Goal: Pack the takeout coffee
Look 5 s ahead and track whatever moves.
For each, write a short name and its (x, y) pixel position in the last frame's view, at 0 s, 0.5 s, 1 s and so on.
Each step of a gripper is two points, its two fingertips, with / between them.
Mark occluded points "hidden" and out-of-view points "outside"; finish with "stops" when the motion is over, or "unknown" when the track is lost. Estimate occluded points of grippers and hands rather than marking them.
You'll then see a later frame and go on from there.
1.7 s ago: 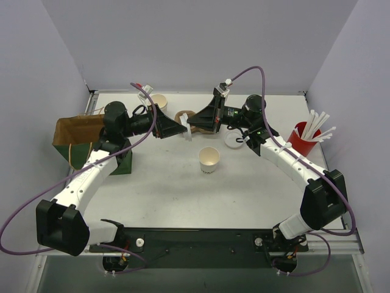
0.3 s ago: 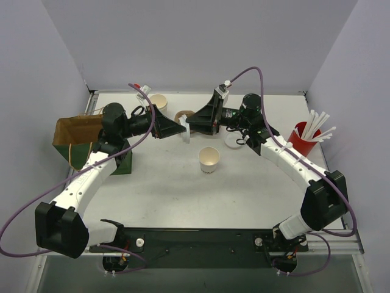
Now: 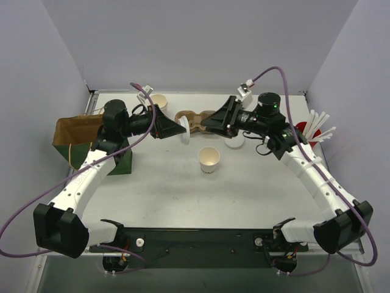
white plastic lid: (185, 130) (199, 137) (206, 148) (207, 153) stops
robot's left gripper: (180, 127)/(186, 128) (192, 130)/(205, 135) (199, 140)/(214, 149) (201, 145)/(216, 156) (201, 143)/(215, 155) (202, 145)/(216, 158) (203, 146)/(217, 159) stops
robot's right gripper: (203, 123)/(205, 127) (235, 136)/(241, 140) (242, 146)/(249, 149) (245, 149)/(252, 152) stops

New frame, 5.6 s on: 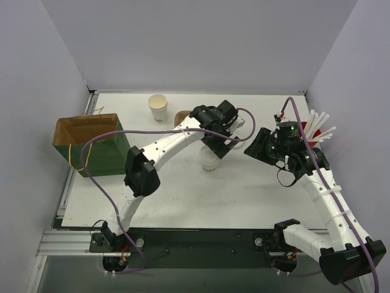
robot's left gripper: (206, 143)/(221, 157) (196, 128)/(212, 138) (190, 145)/(195, 146) (196, 144)/(203, 145) (196, 146)/(203, 148) stops
robot's right gripper: (246, 151)/(253, 154) (240, 154)/(246, 156) (221, 146)/(225, 147) (216, 147)/(220, 147) (216, 149)/(218, 149) (216, 148)/(218, 149) (215, 149)/(217, 149) (215, 149)/(217, 149) (213, 142)/(217, 142) (216, 146)/(219, 147) (214, 153)/(217, 153)

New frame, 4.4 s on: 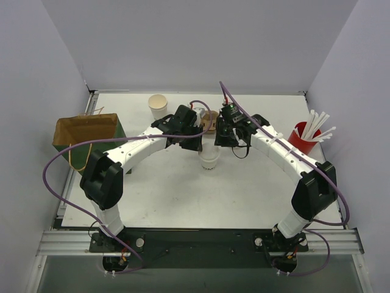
white plastic lid: (209, 152) (208, 151) (207, 150) (205, 149) (205, 149) (205, 149) (205, 149) (204, 149) stops
white paper cup: (209, 156) (208, 156) (207, 155) (205, 154) (205, 154) (205, 154) (205, 154) (204, 154) stops
robot's left gripper: (196, 149)/(202, 150) (196, 149)/(202, 150) (195, 150)/(202, 151) (192, 152)/(200, 153) (191, 143)/(199, 144) (193, 144)/(199, 145) (194, 145)/(198, 145) (195, 145)/(197, 145) (193, 147)/(196, 147) (190, 148)/(195, 148) (193, 139)/(196, 139)
robot's right gripper: (216, 144)/(219, 145) (214, 153)/(217, 153) (213, 148)/(215, 148) (211, 145)/(214, 144) (211, 144)/(216, 143) (213, 142)/(217, 142) (213, 144)/(217, 144) (210, 148)/(212, 148) (208, 145)/(211, 145) (207, 143)/(209, 143) (207, 142)/(210, 142)

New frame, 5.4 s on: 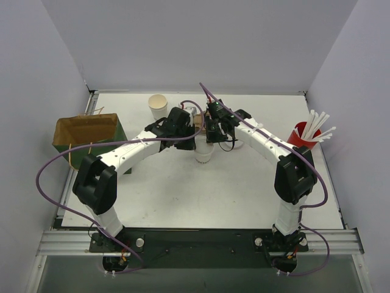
robot's left gripper: (192, 148)/(195, 148) (192, 147)/(195, 148) (191, 148)/(195, 148) (192, 147)/(195, 148) (191, 142)/(196, 142) (192, 134)/(196, 134) (193, 136)/(196, 136) (191, 143)/(194, 143) stops

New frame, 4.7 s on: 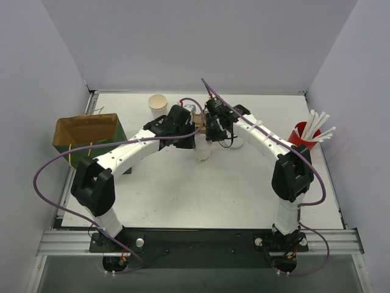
white plastic lid: (203, 143) (203, 142) (203, 141) (202, 140) (202, 139) (201, 139) (201, 140) (201, 139) (202, 137) (205, 134) (206, 134)
white paper cup: (203, 148) (203, 147) (203, 146) (202, 145) (202, 145) (201, 145) (201, 145) (201, 144) (202, 142) (205, 139) (206, 139)
robot's left gripper: (190, 146)/(195, 146) (192, 142)/(197, 142) (190, 156)/(195, 156) (189, 150)/(194, 150) (192, 128)/(198, 128) (192, 136)/(197, 136) (191, 135)/(198, 135) (191, 141)/(196, 140) (190, 151)/(194, 151) (192, 128)/(198, 128) (195, 128)/(201, 128)
robot's right gripper: (208, 140)/(211, 140) (208, 142)/(211, 142) (208, 142)/(211, 142) (208, 142)/(211, 142) (209, 141)/(211, 141) (209, 141)/(212, 141) (209, 141)/(212, 141) (209, 141)/(212, 141) (209, 141)/(212, 141) (207, 136)/(209, 136) (215, 131)/(218, 132)

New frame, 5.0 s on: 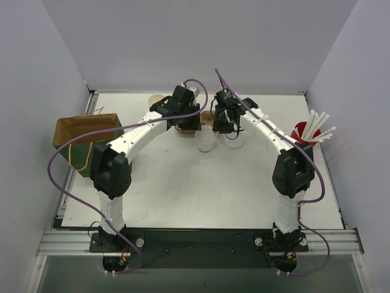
robot's left gripper: (195, 128)/(201, 128) (195, 130)/(201, 130) (197, 123)/(202, 123) (196, 133)/(201, 134) (196, 133)/(201, 134) (196, 134)/(201, 134) (196, 133)/(201, 134) (196, 134)/(201, 134) (197, 136)/(203, 137) (191, 132)/(204, 133) (165, 124)/(179, 122)
robot's right gripper: (215, 131)/(218, 132) (214, 132)/(216, 133) (213, 133)/(215, 133) (212, 133)/(214, 134) (213, 131)/(215, 131) (212, 126)/(215, 127) (212, 129)/(214, 130) (212, 131)/(215, 132) (214, 135)/(216, 135) (212, 132)/(219, 133) (200, 129)/(216, 130)

